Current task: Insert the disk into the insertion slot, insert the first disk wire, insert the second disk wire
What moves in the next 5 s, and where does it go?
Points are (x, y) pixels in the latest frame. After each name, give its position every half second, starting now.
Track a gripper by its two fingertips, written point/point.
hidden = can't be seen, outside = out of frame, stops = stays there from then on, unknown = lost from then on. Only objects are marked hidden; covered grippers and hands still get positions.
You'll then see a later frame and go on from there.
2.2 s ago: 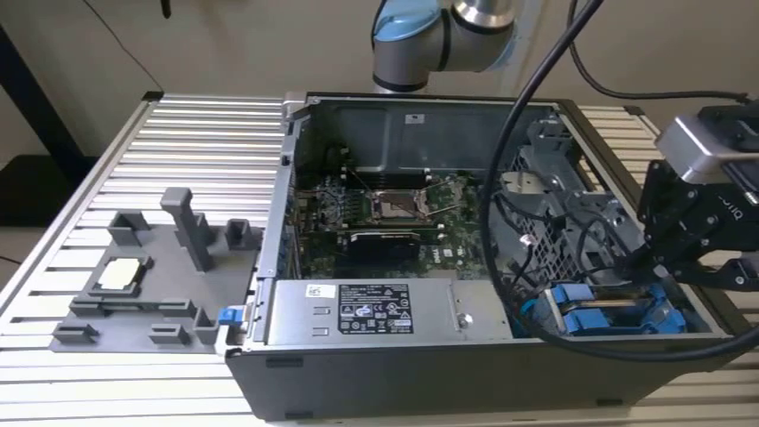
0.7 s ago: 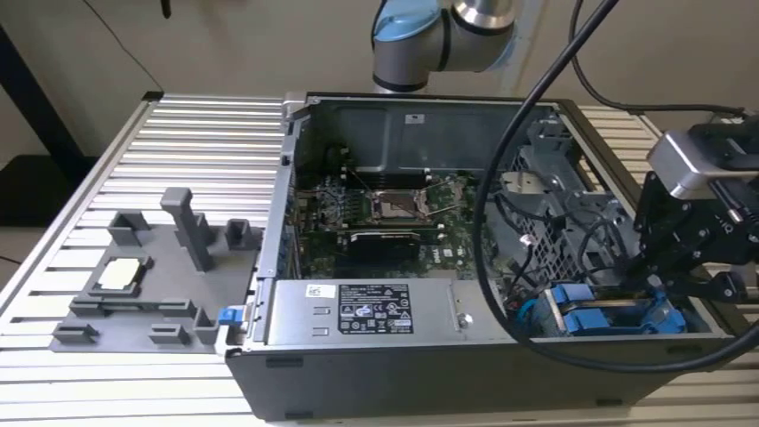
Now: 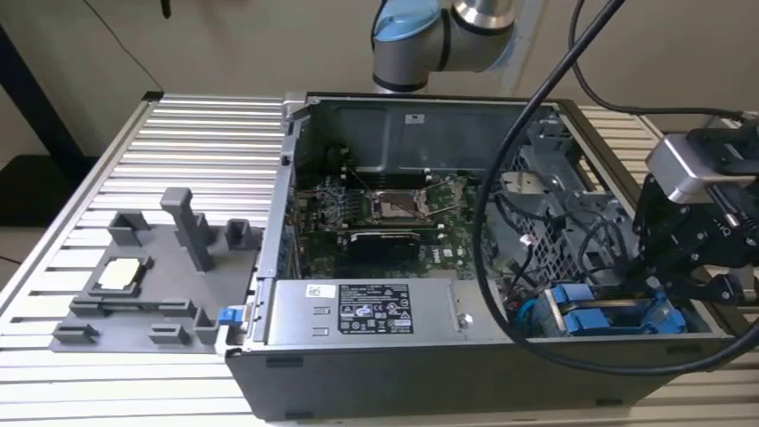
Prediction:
gripper: (630, 275)/(635, 284) (629, 278)/(633, 286) (627, 280)/(632, 288) (626, 279)/(631, 289) (628, 272)/(636, 287) (639, 258)/(648, 275) (652, 244)/(662, 260) (659, 236)/(669, 253) (652, 227)/(662, 243) (639, 210)/(647, 225) (623, 199)/(631, 213)

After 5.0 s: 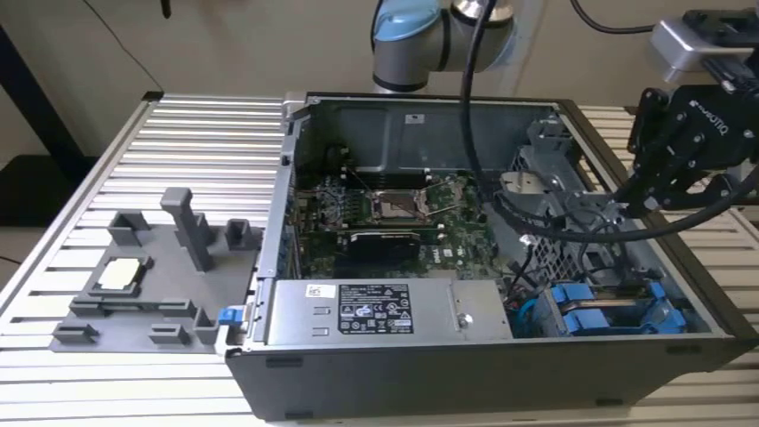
gripper: (623, 199)/(631, 213) (604, 200)/(612, 214) (586, 201)/(593, 215) (569, 203)/(576, 217) (565, 205)/(571, 219) (564, 208)/(572, 222) (558, 209)/(565, 222) (552, 210)/(559, 223) stops

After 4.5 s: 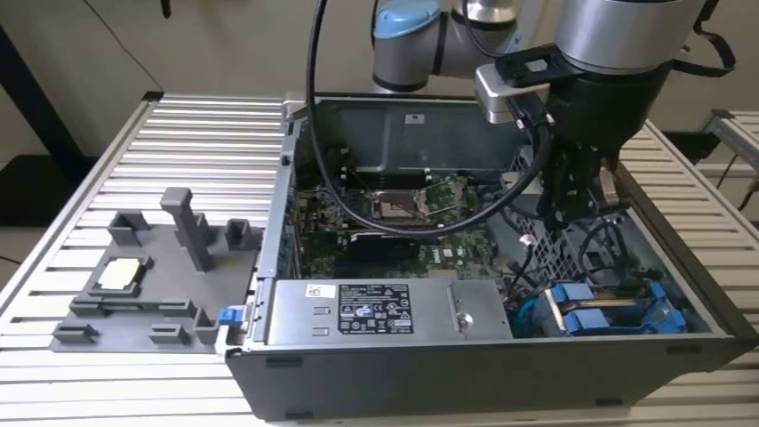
black disk cable with white tag: (528, 238) (529, 238) (530, 238) (530, 238) (531, 239) (533, 239) (539, 242) (546, 246) (550, 249) (554, 252) (556, 255)
gripper: (548, 213)/(555, 226) (548, 214)/(555, 227) (550, 217)/(553, 223) (550, 218)/(552, 222) (550, 218)/(552, 222) (555, 220)/(557, 225) (566, 227)/(569, 232) (576, 236)/(579, 241) (582, 244)/(585, 249) (589, 252)/(592, 257) (599, 259)/(602, 265)

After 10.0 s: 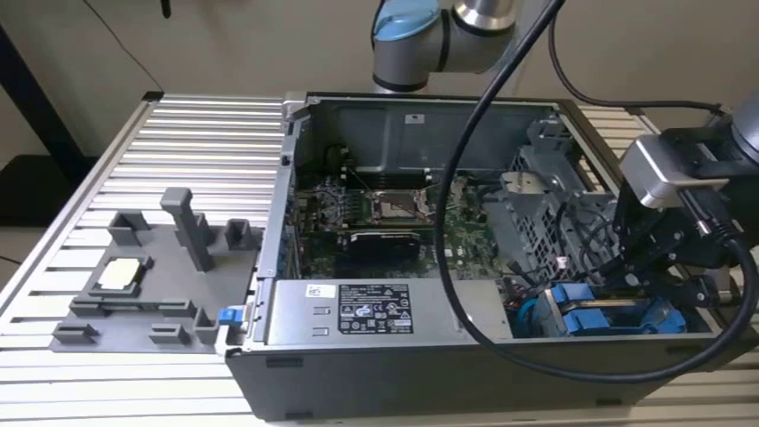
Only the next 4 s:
gripper: (611, 275)/(614, 280) (612, 276)/(614, 282) (610, 279)/(613, 285) (609, 279)/(612, 285) (611, 271)/(618, 284) (623, 257)/(630, 270) (635, 243)/(642, 256) stops

